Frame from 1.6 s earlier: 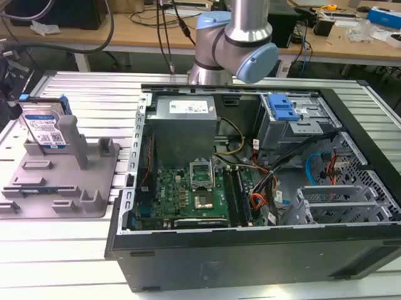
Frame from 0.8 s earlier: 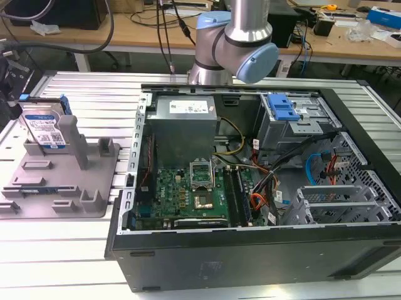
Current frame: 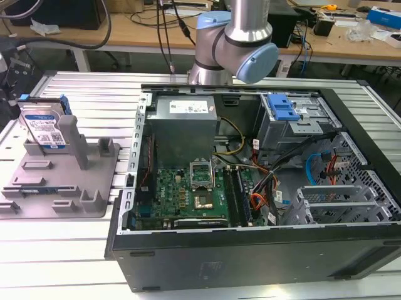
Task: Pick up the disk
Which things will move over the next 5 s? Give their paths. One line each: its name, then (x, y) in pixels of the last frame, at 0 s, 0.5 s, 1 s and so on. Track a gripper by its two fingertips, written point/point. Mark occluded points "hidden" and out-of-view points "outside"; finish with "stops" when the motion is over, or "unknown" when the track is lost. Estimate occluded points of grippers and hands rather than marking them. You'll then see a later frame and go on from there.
robot gripper: (14, 118)/(19, 110) (14, 118)/(18, 109) (14, 117)/(19, 109) (14, 116)/(29, 113) (13, 117)/(29, 113) (12, 118)/(28, 112) (11, 119)/(28, 111) (10, 120)/(27, 111) (9, 122)/(26, 111) (7, 123)/(25, 111) (7, 125)/(24, 110)

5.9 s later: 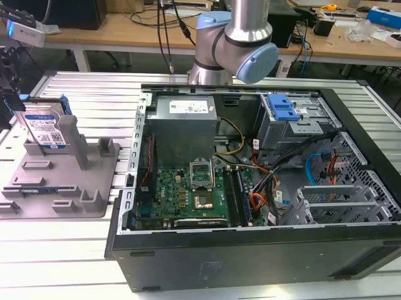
robot gripper: (7, 128)/(23, 110) (5, 124)/(19, 108) (3, 120)/(15, 106) (3, 117)/(14, 103) (4, 113)/(14, 100) (4, 109)/(14, 97) (5, 106)/(14, 94) (7, 103)/(16, 92) (9, 102)/(19, 89) (11, 103)/(22, 89) (12, 104)/(24, 89)

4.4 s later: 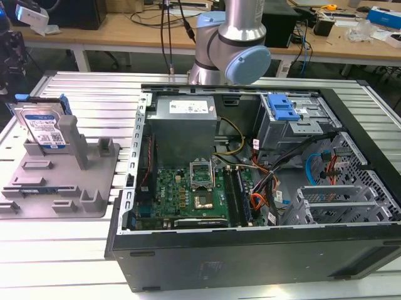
robot gripper: (11, 103)/(21, 89) (12, 104)/(23, 89) (13, 105)/(25, 90) (14, 106)/(26, 91) (15, 108)/(27, 92) (16, 109)/(28, 94) (18, 111)/(30, 95) (19, 112)/(31, 96) (20, 114)/(31, 98) stops

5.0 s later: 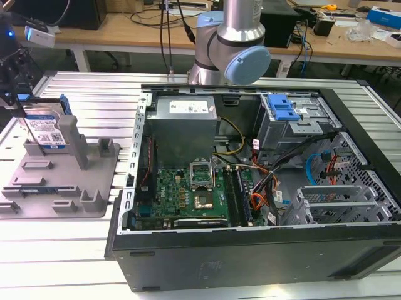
hard disk in blue caddy: (46, 124) (46, 124) (46, 124) (46, 124) (46, 124) (46, 124) (46, 124) (44, 121) (40, 113) (36, 104) (30, 93)
robot gripper: (21, 116)/(33, 100) (22, 117)/(33, 101) (23, 118)/(34, 102) (23, 118)/(33, 103) (24, 117)/(32, 105) (25, 117)/(31, 106) (25, 116)/(30, 107) (23, 112)/(28, 105) (18, 103)/(22, 96) (12, 93)/(16, 85) (4, 79)/(8, 72)

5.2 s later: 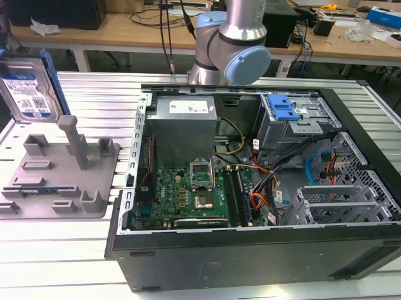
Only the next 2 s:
hard disk in blue caddy: (28, 88) (21, 74) (15, 60) (9, 45) (3, 31)

